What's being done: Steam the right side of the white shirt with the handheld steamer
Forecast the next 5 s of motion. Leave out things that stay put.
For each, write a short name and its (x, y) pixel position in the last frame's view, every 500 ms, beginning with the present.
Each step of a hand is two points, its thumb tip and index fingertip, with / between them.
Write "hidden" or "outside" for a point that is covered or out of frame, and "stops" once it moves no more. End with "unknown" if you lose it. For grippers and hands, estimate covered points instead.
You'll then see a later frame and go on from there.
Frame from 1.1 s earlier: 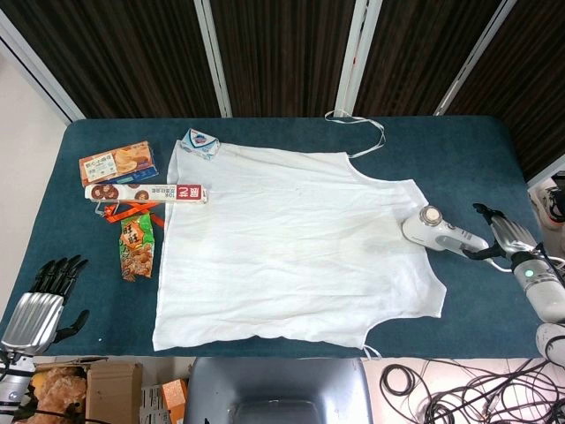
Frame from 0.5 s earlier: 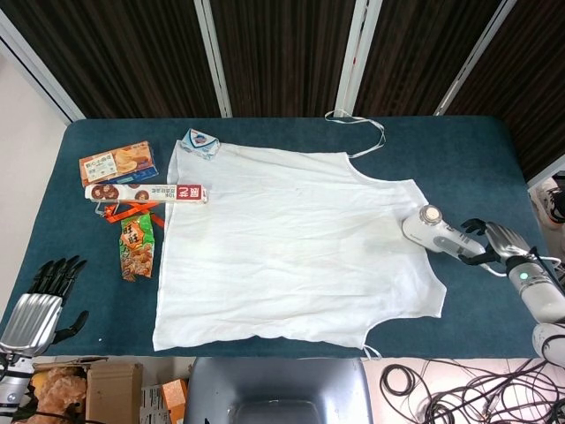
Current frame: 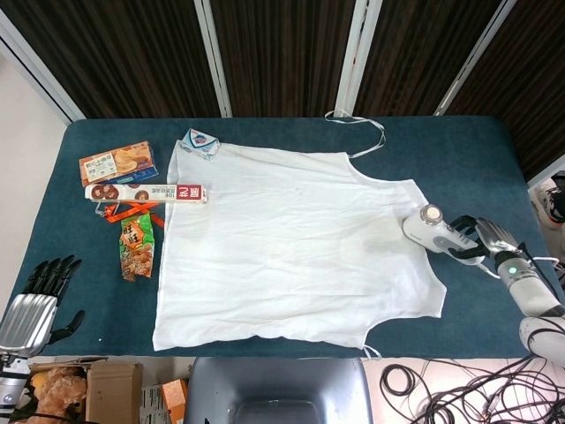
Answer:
white handheld steamer: (441, 235) (439, 238) (434, 242) (429, 241) (423, 235) (417, 228) (413, 229) (376, 236) (350, 257) (339, 266) (344, 251)
right robot hand: (448, 249)/(450, 226) (444, 251)/(447, 230) (440, 250)/(444, 232) (435, 247)/(438, 231) (429, 241)/(432, 224) (422, 235)/(426, 217) (419, 235)/(422, 217) (382, 242)/(382, 226) (357, 262)/(355, 246) (346, 270)/(345, 254) (350, 255)/(352, 239)

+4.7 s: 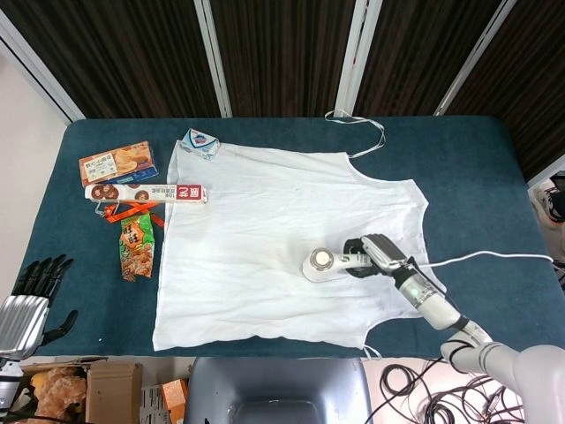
white handheld steamer: (338, 265) (348, 241) (341, 243) (325, 258) (330, 250) (347, 229) (390, 230) (424, 237) (434, 242) stops
right robot hand: (345, 269)/(345, 253) (354, 246)/(356, 230) (349, 248)/(350, 231) (335, 262)/(332, 245) (340, 253)/(338, 237) (357, 234)/(357, 219) (402, 238)/(403, 221) (434, 246)/(437, 228) (438, 250)/(442, 232) (440, 255)/(449, 209) (451, 259)/(460, 206)

